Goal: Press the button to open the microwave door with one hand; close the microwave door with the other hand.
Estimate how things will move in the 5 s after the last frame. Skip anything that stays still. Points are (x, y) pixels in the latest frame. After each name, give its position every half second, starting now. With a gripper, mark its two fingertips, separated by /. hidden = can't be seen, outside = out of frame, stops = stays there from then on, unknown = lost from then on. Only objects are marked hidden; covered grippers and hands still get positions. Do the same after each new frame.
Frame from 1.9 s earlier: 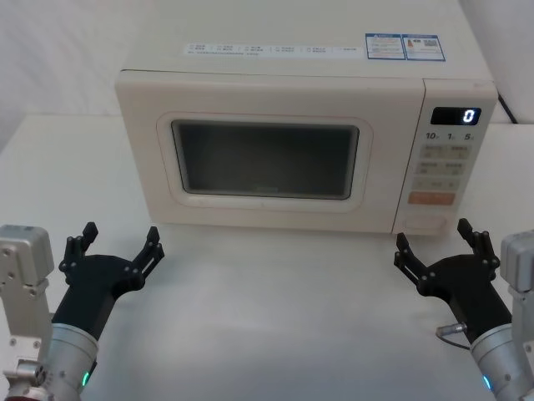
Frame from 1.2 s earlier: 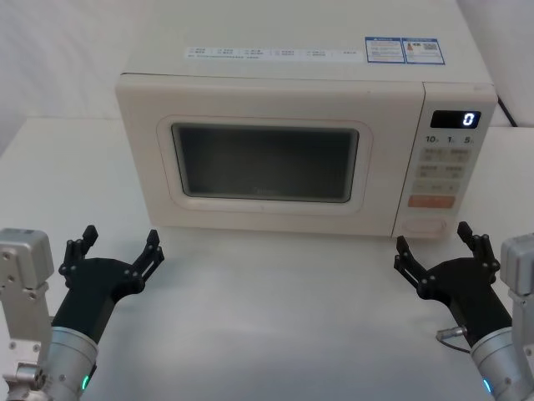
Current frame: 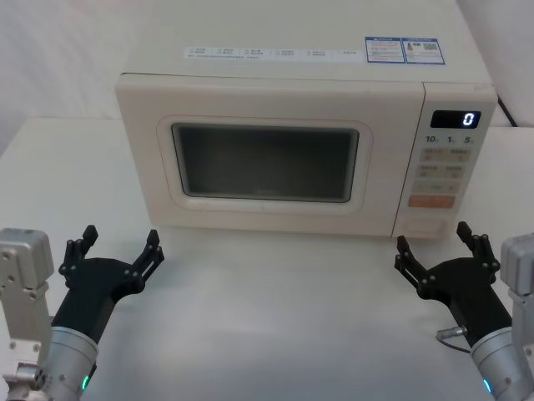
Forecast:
robot's right gripper: (405, 231)/(462, 219) (416, 228)/(450, 221) (430, 228)/(439, 226) (435, 228)/(436, 228) (435, 228)/(437, 227) (439, 229)/(441, 229) (432, 230)/(434, 230) (426, 228)/(427, 228) (426, 222)/(428, 222) (426, 218)/(427, 218) (427, 216)/(428, 216)

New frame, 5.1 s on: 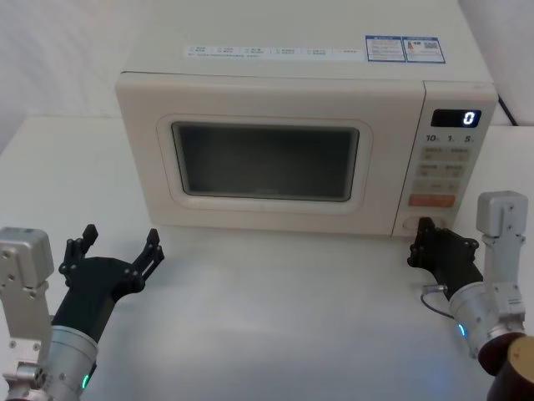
white microwave door with window: (270, 154) (255, 185) (240, 217) (166, 247) stops
robot's right gripper: (426, 216)/(428, 216) (424, 212)/(425, 212) (421, 210)/(422, 210) (426, 211)/(427, 211) (437, 225)/(438, 225) (425, 241)/(429, 240) (408, 249)/(431, 236) (397, 257)/(439, 233) stops

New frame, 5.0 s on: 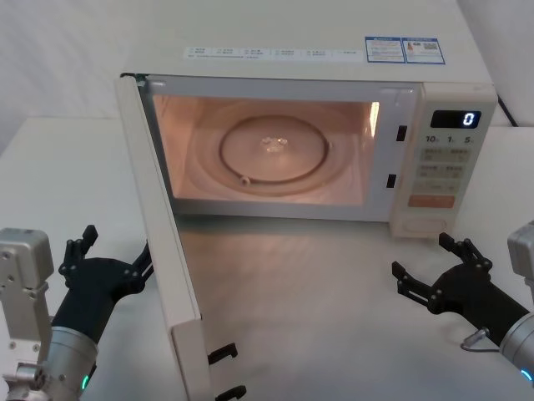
robot's left gripper: (94, 227)/(151, 231) (94, 227)/(151, 231) (94, 227)/(151, 231) (94, 227)/(151, 231) (94, 227)/(151, 231) (94, 227)/(151, 231) (105, 227)/(141, 229) (117, 230)/(126, 231) (120, 232)/(122, 232) (108, 231)/(109, 232) (64, 205)/(66, 205)

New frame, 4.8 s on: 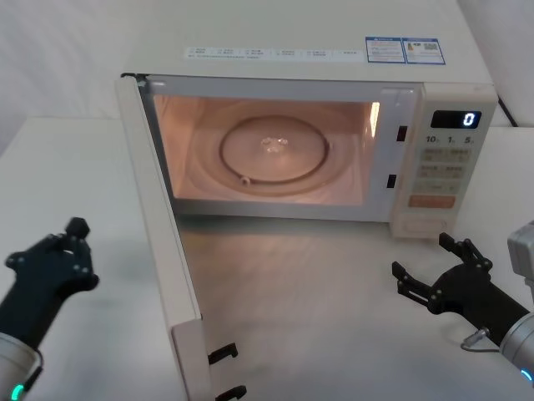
white microwave door with window: (166, 249) (166, 249) (206, 234) (244, 216) (267, 188) (268, 186) (270, 179) (270, 169) (270, 162) (270, 158) (269, 155)
robot's left gripper: (81, 219)/(82, 220) (83, 196)/(84, 196) (146, 190)/(148, 191) (222, 176)/(224, 177) (253, 163)/(255, 163) (262, 152)/(264, 152) (266, 140)/(268, 141) (273, 128)/(274, 129) (275, 119)/(276, 120) (274, 117)/(276, 118) (273, 115)/(274, 116)

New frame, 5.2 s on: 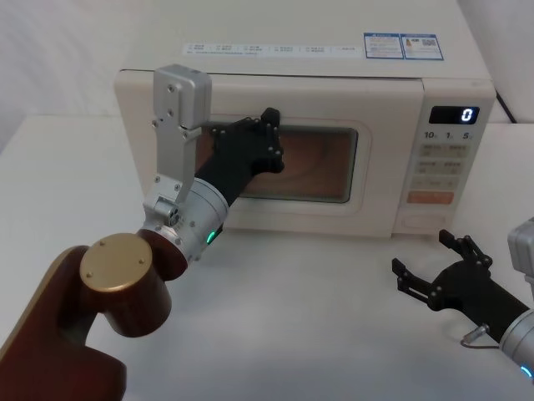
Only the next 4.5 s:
robot's left gripper: (272, 114)/(274, 115) (270, 115)/(272, 116) (271, 112)/(273, 113) (258, 128)/(266, 130) (213, 150)/(245, 158) (167, 183)/(220, 193) (155, 208)/(207, 218) (149, 219)/(201, 229) stops

